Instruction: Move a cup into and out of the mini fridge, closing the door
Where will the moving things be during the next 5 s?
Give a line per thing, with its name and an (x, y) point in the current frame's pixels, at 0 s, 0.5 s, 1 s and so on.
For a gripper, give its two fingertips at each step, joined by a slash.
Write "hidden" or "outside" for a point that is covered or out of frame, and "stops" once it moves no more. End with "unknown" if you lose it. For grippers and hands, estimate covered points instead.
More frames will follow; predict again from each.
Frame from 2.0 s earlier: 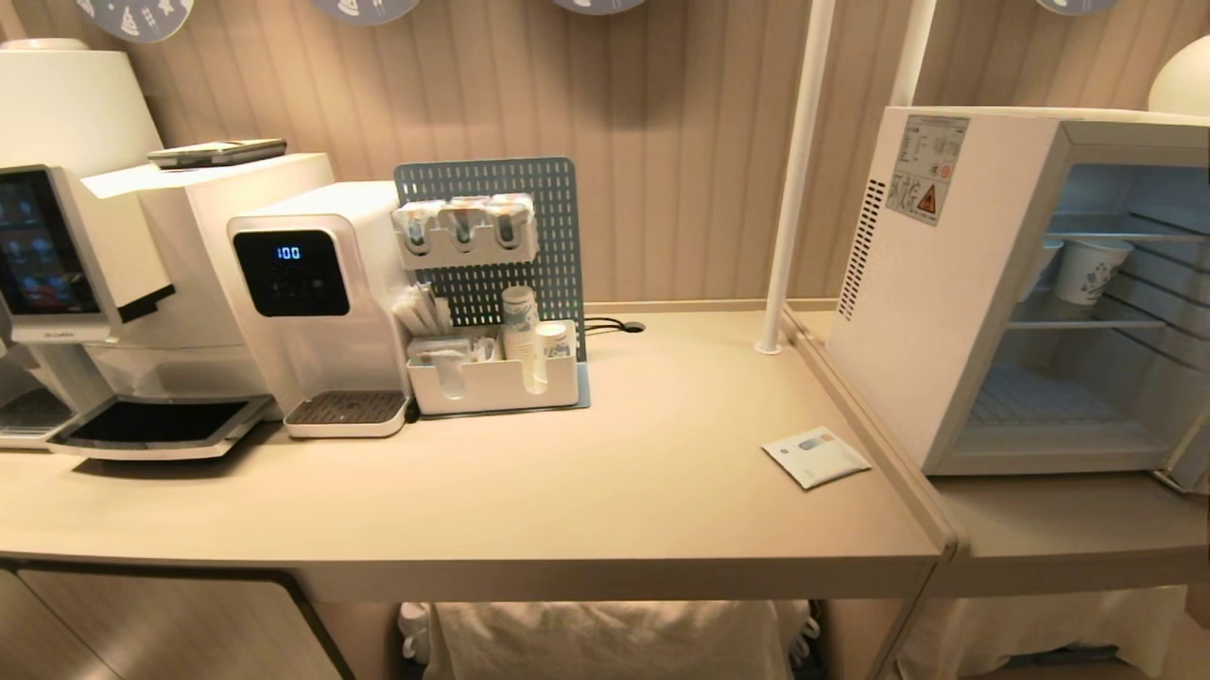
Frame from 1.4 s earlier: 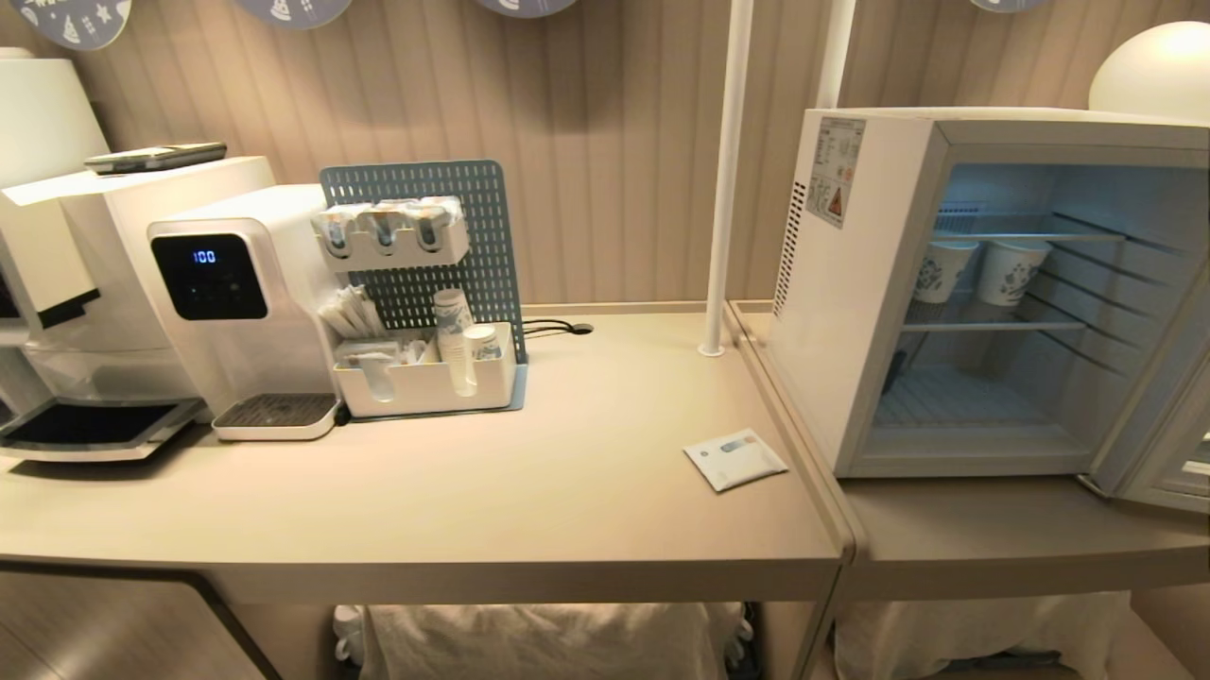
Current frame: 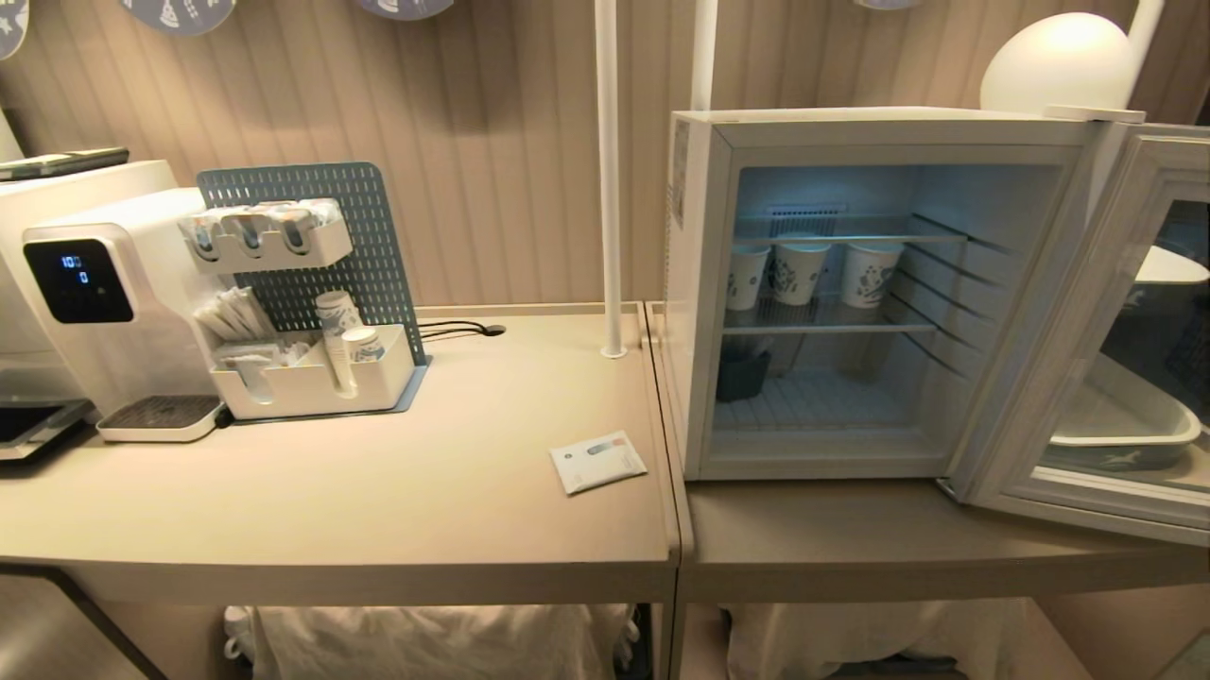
small printed yogurt cup: hidden hidden hidden (868, 375) (853, 392) stops
robot's right gripper: outside (1149, 528)/(1197, 505) (921, 414)/(960, 405) (843, 363)/(876, 359) (826, 389)/(858, 386) (827, 394)/(858, 391) (834, 395)/(866, 392) (823, 394)/(875, 390) (823, 410)/(883, 405) (862, 415)/(934, 407) (1030, 418)/(1080, 414)

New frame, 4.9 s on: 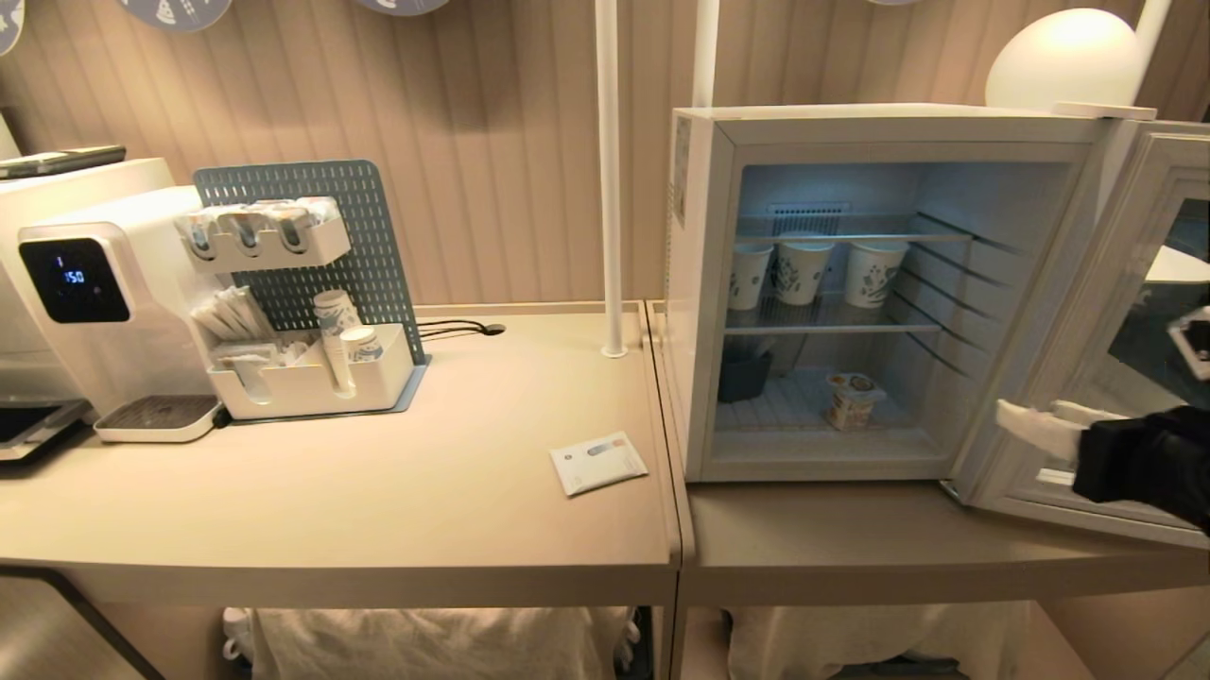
small printed yogurt cup: (851, 400) (851, 400) (851, 400) (845, 394) (815, 368) (776, 367) (731, 367) (671, 368) (613, 370) (586, 370) (586, 370)
mini fridge glass door: (1110, 329) (1108, 329) (1108, 329) (1104, 324) (1082, 304) (1057, 305) (1027, 306) (982, 308) (917, 310) (881, 310) (881, 310)
robot's right gripper: (997, 416)/(1051, 411) (877, 326)/(878, 326) outside stops

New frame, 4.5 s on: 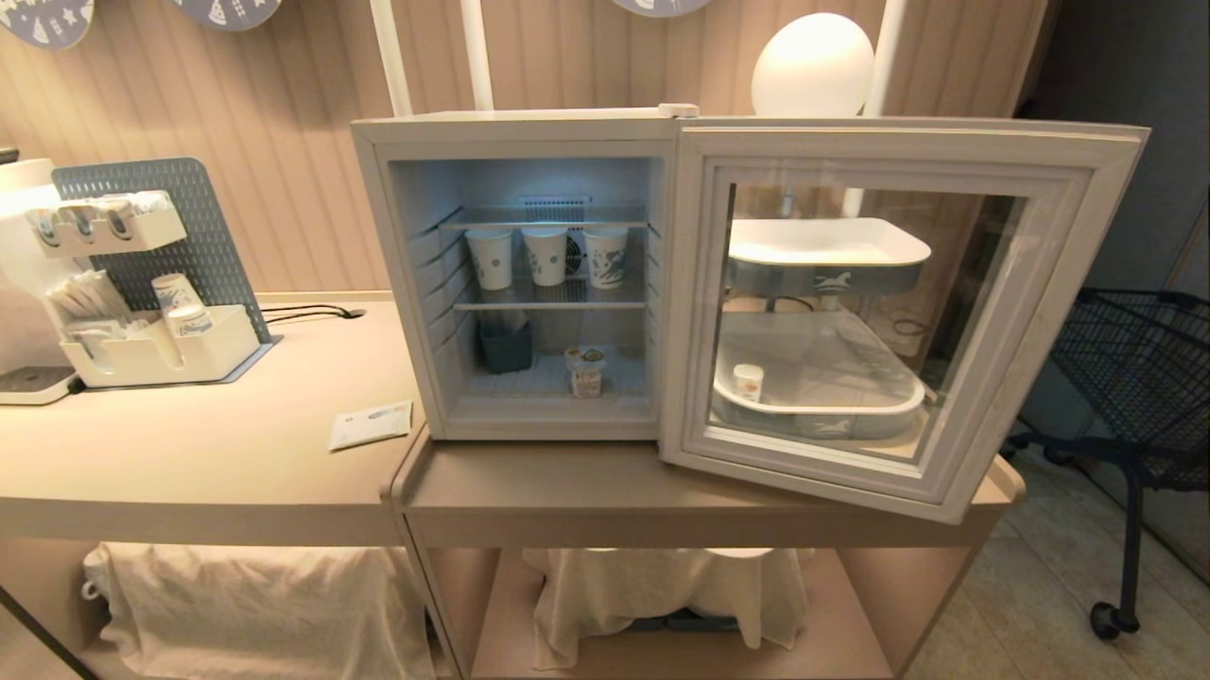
small printed yogurt cup: (586, 370) (586, 370) (565, 371) (546, 384) (543, 402) stops
mini fridge glass door: (881, 310) (881, 310) (852, 310) (844, 321) (869, 339) stops
robot's right gripper: outside outside outside outside outside outside outside (1162, 304)/(1161, 306) (1022, 327)/(1022, 328) (981, 354)/(981, 356) (1025, 347)/(1025, 350)

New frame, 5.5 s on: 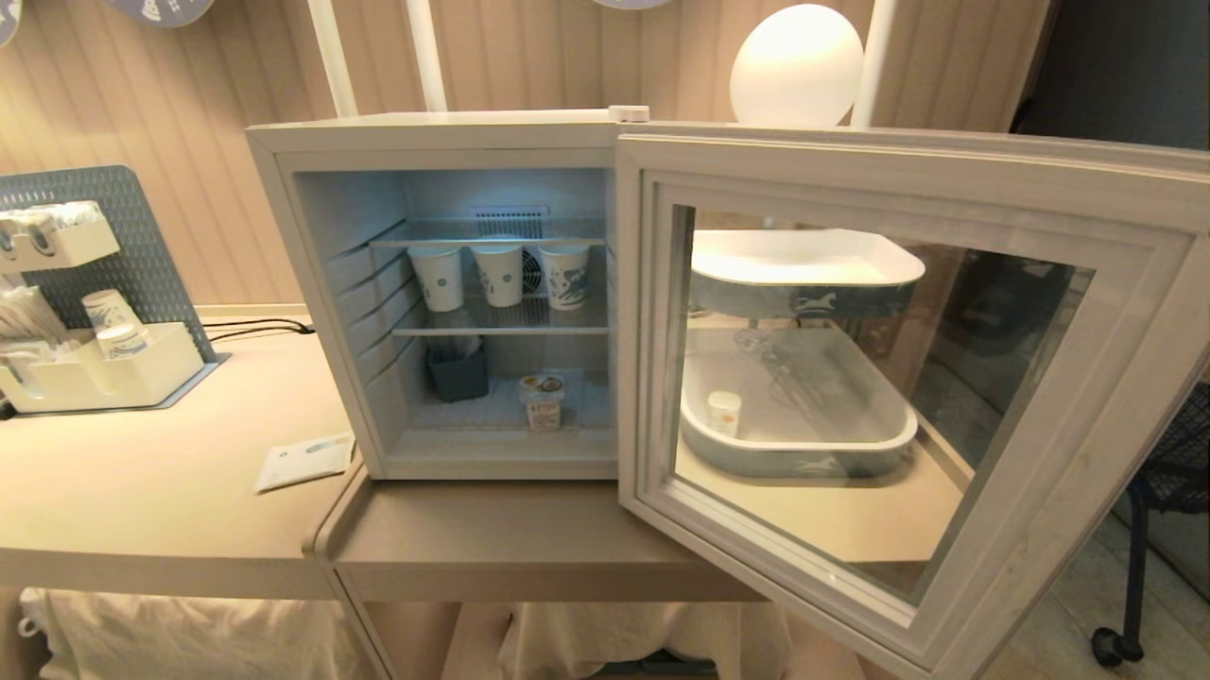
mini fridge glass door: (887, 374) (886, 402) (855, 410) (776, 407) (388, 389) (436, 332) (446, 321) stops
robot's right gripper: (1093, 347)/(1093, 350) (1201, 393)/(1199, 396) (1011, 329)/(1010, 332) (708, 313)/(710, 314) (551, 323)/(554, 324) (527, 362)/(530, 363) (762, 268)/(765, 269) outside stops

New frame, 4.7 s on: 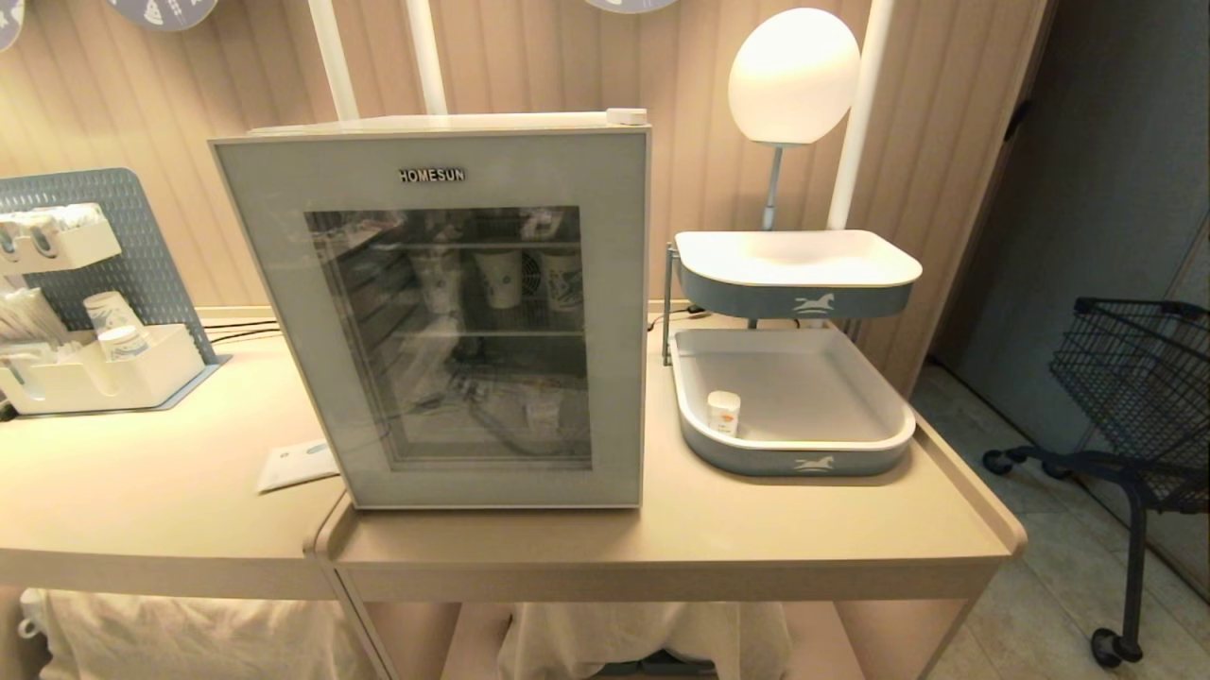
small printed yogurt cup: (543, 402) (543, 402) (543, 402) (562, 402) (621, 402) (636, 400) (638, 399) (642, 399) (643, 399) (643, 399) (657, 399)
mini fridge glass door: (446, 321) (446, 321) (448, 321) (482, 319) (571, 316) (592, 314) (596, 314) (602, 314) (603, 314) (603, 314) (622, 314)

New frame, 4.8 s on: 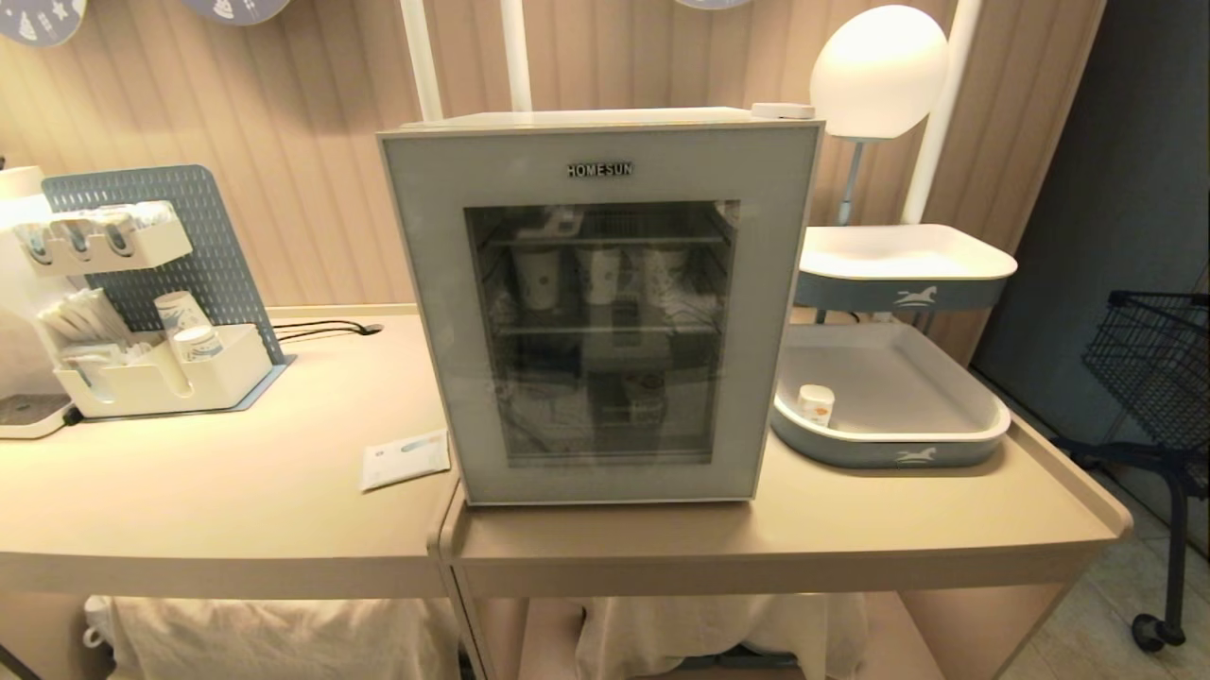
small printed yogurt cup: (643, 399) (678, 401) (703, 402) stops
mini fridge glass door: (603, 314) (650, 315) (684, 315) (684, 315) (684, 315) (684, 315) (684, 315) (685, 315) (688, 315) (691, 319) (691, 325)
robot's left gripper: outside outside outside outside (295, 295)/(314, 292) (412, 313)/(443, 310) (473, 350)/(505, 355) (497, 355)/(525, 358) (520, 350)/(551, 356) (523, 353)/(553, 356) (519, 358)/(548, 365)

